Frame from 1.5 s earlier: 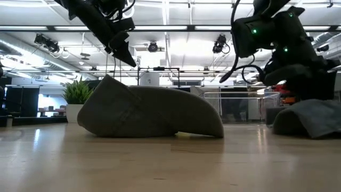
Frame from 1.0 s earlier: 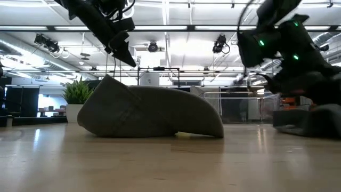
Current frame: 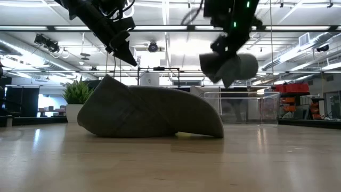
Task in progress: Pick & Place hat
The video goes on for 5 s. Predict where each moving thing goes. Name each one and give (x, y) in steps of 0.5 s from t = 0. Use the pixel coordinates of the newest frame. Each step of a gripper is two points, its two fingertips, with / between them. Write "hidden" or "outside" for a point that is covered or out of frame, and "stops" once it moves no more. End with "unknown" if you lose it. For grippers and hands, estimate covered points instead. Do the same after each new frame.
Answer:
grey baseball cap: (229, 68) (233, 85) (237, 102) (238, 108) stops
grey baseball cap: (148, 110) (148, 110) (148, 110) (148, 110) (148, 110) (148, 110) (148, 110) (148, 110) (148, 110) (151, 106) (161, 74)
robot's left gripper: (136, 65)/(136, 65) (136, 65)/(136, 65) (136, 65)/(136, 65) (136, 65)/(136, 65) (140, 61)/(140, 61) (141, 50)/(141, 50) (140, 59)/(138, 58) (128, 64)/(121, 58) (94, 93)/(84, 87) (113, 119)/(110, 120) outside
robot's right gripper: (231, 54)/(231, 54) (236, 81)/(236, 80) (238, 96)/(238, 95) (234, 95)/(238, 92) (217, 62)/(220, 62) (194, 64)/(195, 67) (198, 68)/(199, 71) (199, 69)/(199, 73) (200, 84)/(198, 86) (197, 82)/(196, 85) (210, 40)/(206, 44)

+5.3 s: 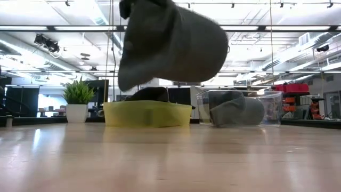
grey baseball cap: (170, 45) (180, 39) (170, 40) (182, 51) (197, 62) (217, 71) (238, 80) (238, 78) (241, 86) (242, 102) (244, 100)
robot's left gripper: (164, 3)/(165, 2) (182, 4)/(183, 3) (183, 3)/(183, 2) (178, 15)/(178, 15) (173, 27)/(177, 22) (172, 29)/(176, 23) (170, 31)/(174, 26) (169, 32)/(173, 26) stops
robot's right gripper: outside (198, 21)/(201, 22) (185, 20)/(189, 21) (193, 33)/(193, 33) (217, 35)/(217, 35) (239, 44)/(239, 44) (238, 64)/(238, 64) (238, 53)/(238, 53) (250, 69)/(250, 69) (243, 94)/(244, 94) (245, 100)/(246, 100)

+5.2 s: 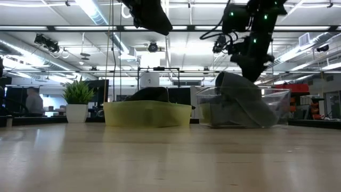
robot's left gripper: (168, 33)/(172, 29) (154, 31)/(157, 27) (106, 10)/(109, 6) (94, 38)/(95, 33) (88, 25)/(86, 19) (87, 34)/(84, 27) (87, 43)/(84, 37) stops
robot's right gripper: (244, 89)/(247, 88) (245, 50)/(248, 50) outside/(258, 4) (279, 1)/(275, 6) (276, 9)/(271, 15) (277, 27)/(271, 32) (271, 43)/(267, 47) stops

